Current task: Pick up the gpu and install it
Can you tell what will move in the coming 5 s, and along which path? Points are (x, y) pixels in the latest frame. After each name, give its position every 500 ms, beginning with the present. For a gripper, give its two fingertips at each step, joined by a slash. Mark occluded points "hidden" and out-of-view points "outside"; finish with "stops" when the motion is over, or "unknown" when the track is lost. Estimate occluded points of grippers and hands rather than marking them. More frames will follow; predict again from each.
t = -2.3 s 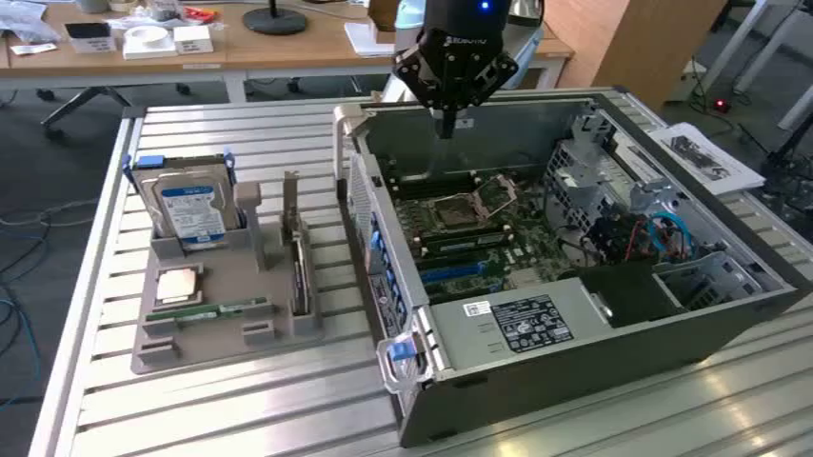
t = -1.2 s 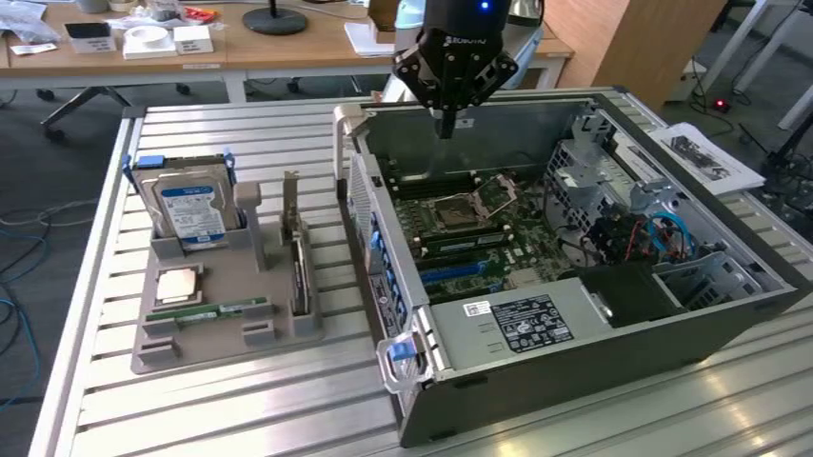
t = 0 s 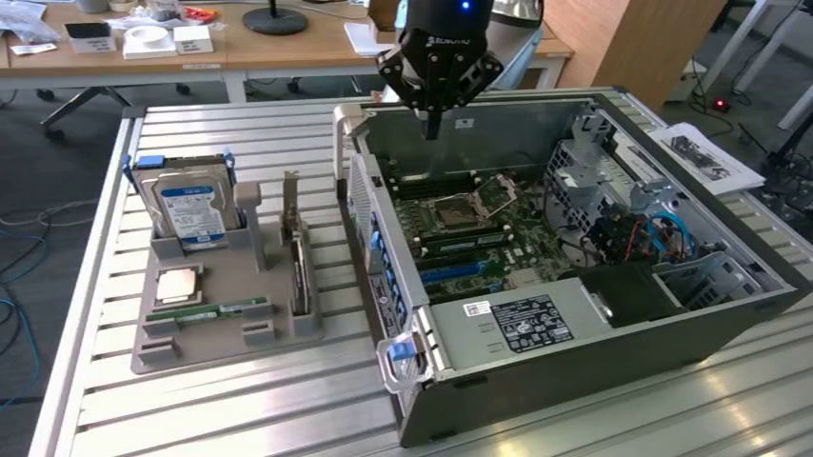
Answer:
gripper: (429, 136)/(428, 136) (418, 137)/(417, 137) (408, 138)/(408, 138) (399, 139)/(398, 139) (390, 140)/(389, 140) (380, 141)/(380, 141) (370, 142)/(369, 142) (359, 144)/(358, 144) (346, 145)/(345, 145) (334, 146)/(333, 146) (321, 148)/(320, 148)

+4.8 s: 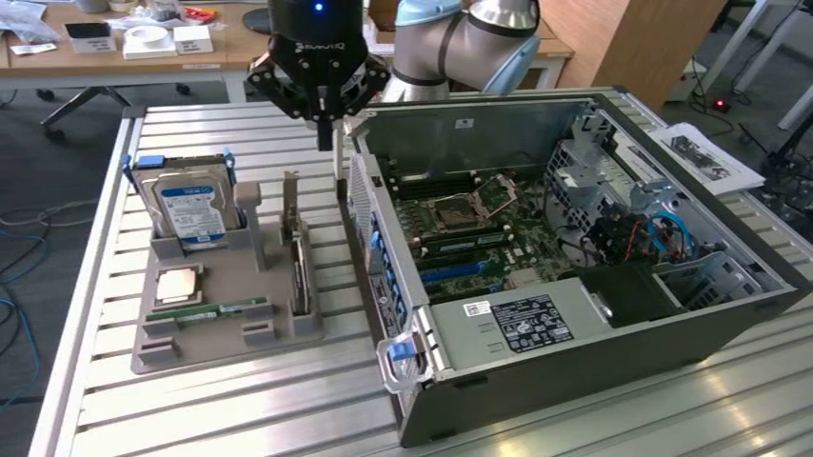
gripper: (326, 147)/(326, 147) (313, 149)/(313, 149) (301, 150)/(301, 150) (293, 151)/(292, 151) (290, 151)/(290, 151) (290, 151)/(290, 151) (290, 155)/(290, 155) (290, 161)/(290, 161) (290, 166)/(289, 166) (286, 166)/(285, 166) (281, 167)/(281, 167)

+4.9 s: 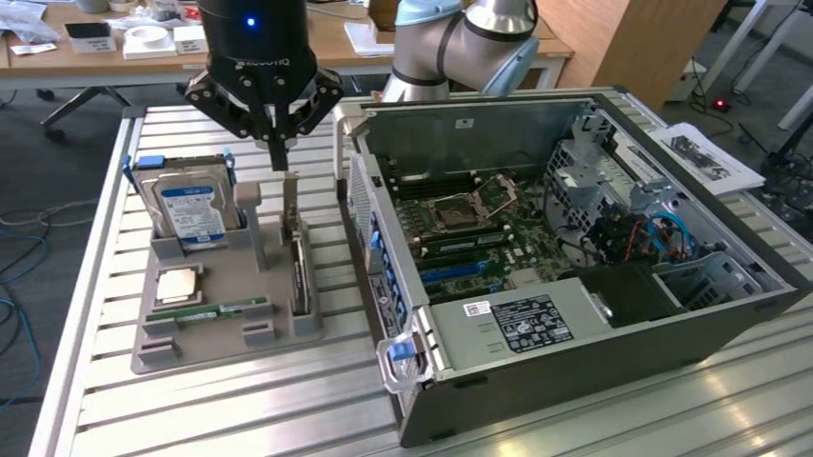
gripper: (282, 167)/(281, 167) (280, 167)/(280, 167) (280, 167)/(280, 167) (281, 167)/(279, 167) (291, 166)/(269, 168) (300, 165)/(260, 167) (300, 165)/(260, 168) (300, 170)/(261, 172) (301, 177)/(262, 179) (301, 183)/(264, 186) (302, 190)/(265, 192)

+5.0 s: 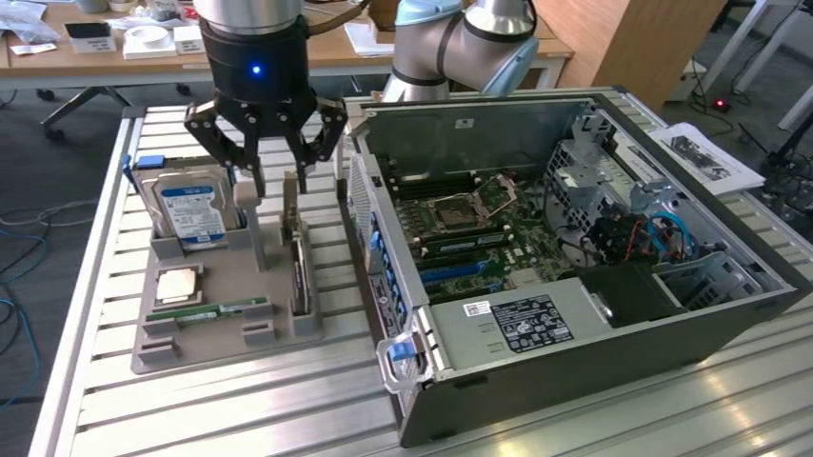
gripper: (302, 190)/(265, 192) (303, 196)/(266, 199) (303, 202)/(267, 205) (304, 208)/(268, 211) (305, 213)/(269, 216) (305, 219)/(270, 222) (306, 224)/(271, 228) (306, 230)/(272, 233) stops

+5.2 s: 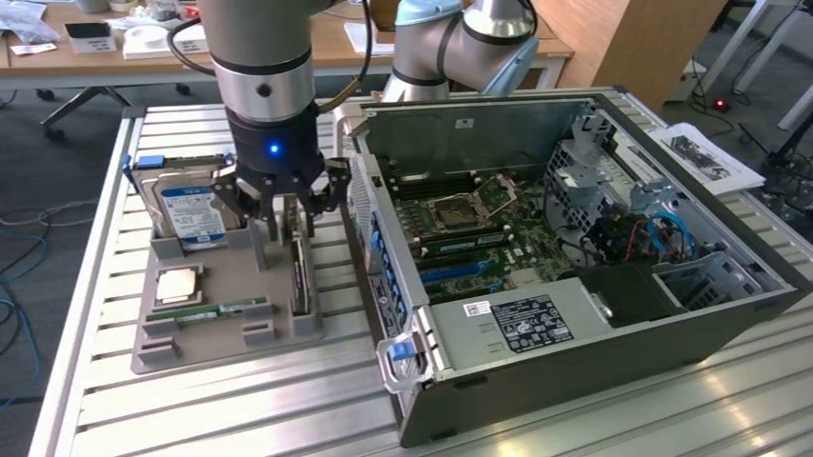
gripper: (311, 233)/(278, 236) (313, 233)/(280, 236) (314, 235)/(281, 238) (314, 240)/(282, 243) (315, 244)/(283, 248) (315, 249)/(283, 252) (315, 253)/(284, 256) (316, 255)/(284, 259) stops

